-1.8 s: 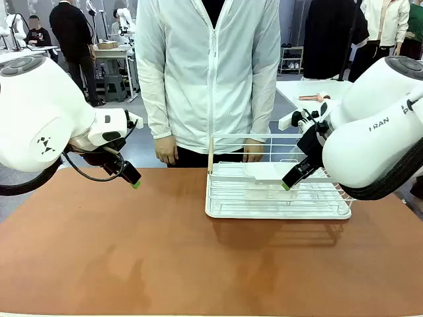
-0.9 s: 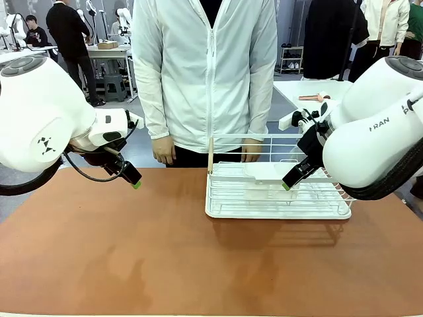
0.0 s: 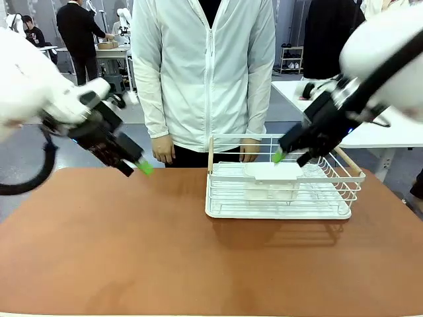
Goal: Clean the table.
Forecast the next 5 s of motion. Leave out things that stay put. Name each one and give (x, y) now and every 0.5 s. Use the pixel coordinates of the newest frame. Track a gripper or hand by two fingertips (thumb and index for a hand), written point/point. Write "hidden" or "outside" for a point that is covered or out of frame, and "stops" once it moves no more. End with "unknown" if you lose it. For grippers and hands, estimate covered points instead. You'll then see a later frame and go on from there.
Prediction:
pink lint roller: (318, 97) (318, 97) (318, 97) (318, 97) (318, 97) (318, 97) (318, 97) (321, 85) (302, 75) (274, 79) (280, 93)
hand on the left: (174, 158)/(171, 163) (173, 158)/(169, 163) (171, 158)/(168, 163) (172, 157)/(168, 163) (174, 157)/(171, 163) (212, 148)/(208, 154) (250, 139)/(245, 145) (284, 108)/(278, 117) (304, 69)/(305, 79) (258, 81)/(255, 92) (197, 118)/(191, 127)
hand on the right: (241, 160)/(245, 162) (239, 159)/(243, 162) (237, 159)/(242, 162) (237, 158)/(241, 162) (238, 156)/(242, 159) (265, 128)/(271, 131) (292, 101)/(301, 102) (306, 83)/(314, 84) (305, 59)/(312, 63) (281, 67)/(282, 76) (285, 86)/(281, 100)
robot's left gripper: (151, 172)/(135, 174) (104, 107)/(112, 140) (13, 83)/(27, 124) outside outside stops
robot's right gripper: (299, 163)/(276, 157) (306, 142)/(301, 104) (373, 124)/(372, 83) outside outside stops

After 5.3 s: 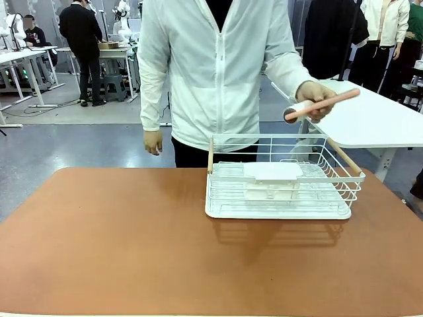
pink lint roller: (315, 108) (328, 114) (330, 116) (328, 116) stops
hand on the left: (161, 151)/(157, 155) (184, 155)/(182, 161) (183, 157)/(180, 163) (175, 157)/(172, 164) (167, 158)/(164, 165) (166, 159)/(163, 165) (167, 159)/(164, 166) stops
hand on the right: (317, 100)/(313, 116) (330, 105)/(325, 122) (332, 106)/(326, 123) (330, 106)/(324, 123) (328, 106)/(322, 123) (328, 107)/(322, 123) (329, 107)/(322, 124) (329, 108)/(322, 124) (329, 109)/(322, 125) (329, 109)/(322, 125) (331, 109)/(324, 128)
robot's right gripper: outside outside outside outside outside (386, 120)/(376, 81) (364, 125)/(354, 87) (357, 129)/(348, 93) (344, 117)/(342, 105) (340, 115)/(340, 111) (341, 118)/(339, 110)

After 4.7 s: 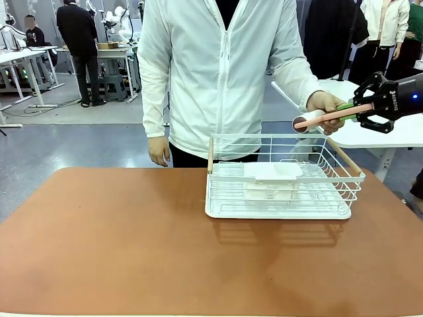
white wire dish rack: (281, 180) (281, 180) (281, 180) (281, 180) (280, 179) (268, 171) (218, 154) (185, 131) (187, 120) (188, 113) (187, 104)
hand on the left: (169, 160)/(167, 166) (169, 160)/(167, 166) (172, 161)/(168, 167) (192, 154)/(192, 163) (207, 162)/(205, 179) (201, 158)/(194, 178) (166, 138)/(156, 155) (145, 110)/(134, 129) (147, 102)/(137, 122) (147, 99)/(138, 117) (147, 91)/(141, 108)
hand on the right: (329, 109)/(322, 125) (332, 110)/(326, 129) (307, 128)/(308, 139) (320, 130)/(326, 138) (331, 150)/(335, 163) (319, 150)/(324, 166) (274, 140)/(280, 159) (248, 122)/(249, 144) (247, 112)/(247, 133) (241, 104)/(242, 123) (233, 94)/(235, 112)

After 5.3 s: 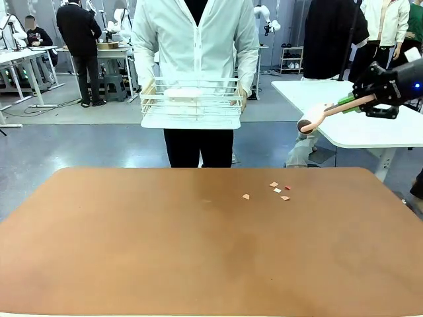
pink lint roller: (327, 115) (325, 141) (324, 144) (321, 154) (313, 173) (314, 178) (303, 180) (284, 181) (263, 182) (242, 183) (230, 183)
orange paper scrap: (274, 184) (274, 184) (274, 184) (274, 184) (274, 184) (274, 184) hidden hidden hidden hidden (217, 178)
orange paper scrap: (285, 198) (285, 198) (285, 198) (285, 198) (285, 198) (285, 198) hidden hidden hidden hidden (220, 188)
red paper scrap: (288, 188) (288, 188) (288, 188) (288, 188) (288, 188) (288, 188) (279, 186) (265, 183) (256, 182) hidden hidden
robot's right gripper: (342, 110)/(339, 104) (338, 130)/(333, 127) (337, 133)/(332, 131) (333, 147)/(328, 144) (326, 163)/(322, 160) (328, 169)/(324, 166) (325, 172)/(321, 168) (309, 173)/(306, 170) (276, 177)/(272, 173) (252, 179)/(249, 175) (241, 179)/(237, 175)

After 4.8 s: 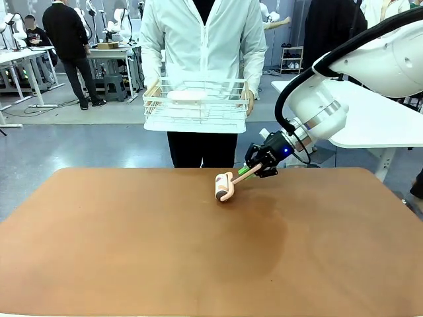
white wire dish rack: (196, 107) (196, 107) (197, 107) (198, 107) (200, 107) (201, 106) (203, 107) (206, 107) (212, 108) (211, 122) (207, 157)
pink lint roller: (231, 183) (228, 183) (229, 178) (234, 158) (246, 155) (313, 143) (366, 148) (375, 150) stops
orange paper scrap: (218, 179) (216, 176) (217, 171) (221, 152) (232, 150) (298, 141) (349, 145) (358, 147) stops
orange paper scrap: (222, 188) (217, 188) (219, 183) (223, 165) (236, 163) (305, 158) (359, 163) (369, 166) stops
red paper scrap: hidden (213, 181) (214, 176) (218, 156) (229, 155) (294, 148) (345, 154) (354, 156) stops
hand on the left: (159, 94)/(151, 111) (159, 94)/(151, 111) (160, 94)/(152, 111) (162, 94)/(153, 111) (163, 93)/(155, 110) (164, 93)/(156, 110) (166, 93)/(157, 110) (169, 93)/(161, 109) (174, 94)/(167, 110) (170, 107)/(164, 124) (153, 136)/(147, 154)
hand on the right: (243, 96)/(245, 116) (243, 96)/(245, 116) (244, 96)/(246, 116) (246, 96)/(248, 115) (248, 95)/(251, 114) (250, 96)/(252, 115) (251, 96)/(254, 115) (254, 96)/(257, 115) (260, 97)/(263, 115) (262, 107)/(264, 123) (264, 134)/(269, 152)
robot's right gripper: (244, 179)/(240, 175) (240, 179)/(237, 175) (241, 176)/(237, 172) (245, 151)/(241, 146) (252, 149)/(248, 145) (325, 131)/(319, 129) (384, 135)/(377, 134) stops

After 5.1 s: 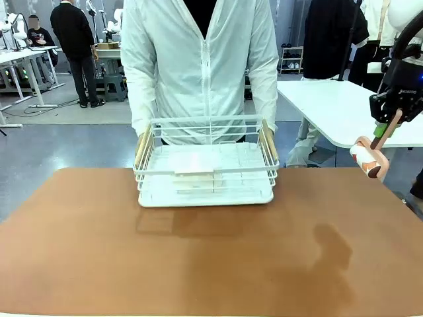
white wire dish rack: (206, 164) (209, 178) (211, 187) stops
pink lint roller: (375, 150) (375, 150) (375, 150) (375, 150) (375, 150) (375, 150) (375, 150) (368, 147) (351, 153) (336, 143) (336, 154)
orange paper scrap: (369, 166) (369, 166) (369, 166) (369, 166) (369, 166) (369, 166) (369, 166) (358, 162) hidden hidden hidden
hand on the left: (149, 142)/(143, 161) (147, 153)/(137, 171) (153, 155)/(145, 168) (171, 149)/(168, 157) (179, 153)/(176, 162) (178, 154)/(175, 161) (177, 154)/(173, 161) (171, 155)/(167, 162) (178, 154)/(174, 161) stops
hand on the right: (264, 140)/(270, 159) (274, 150)/(284, 165) (274, 152)/(284, 162) (266, 147)/(270, 154) (263, 149)/(267, 156) (255, 151)/(259, 157) (248, 153)/(252, 158) (243, 154)/(247, 158) (245, 154)/(249, 159) stops
robot's right gripper: (386, 135)/(378, 135) (386, 135)/(378, 135) (386, 135)/(378, 135) (386, 135)/(378, 135) (386, 135)/(378, 135) (386, 135)/(378, 135) (386, 135)/(378, 135) (380, 135)/(372, 133) (361, 141)/(355, 137) (345, 134)/(343, 130) (345, 151)/(344, 146)

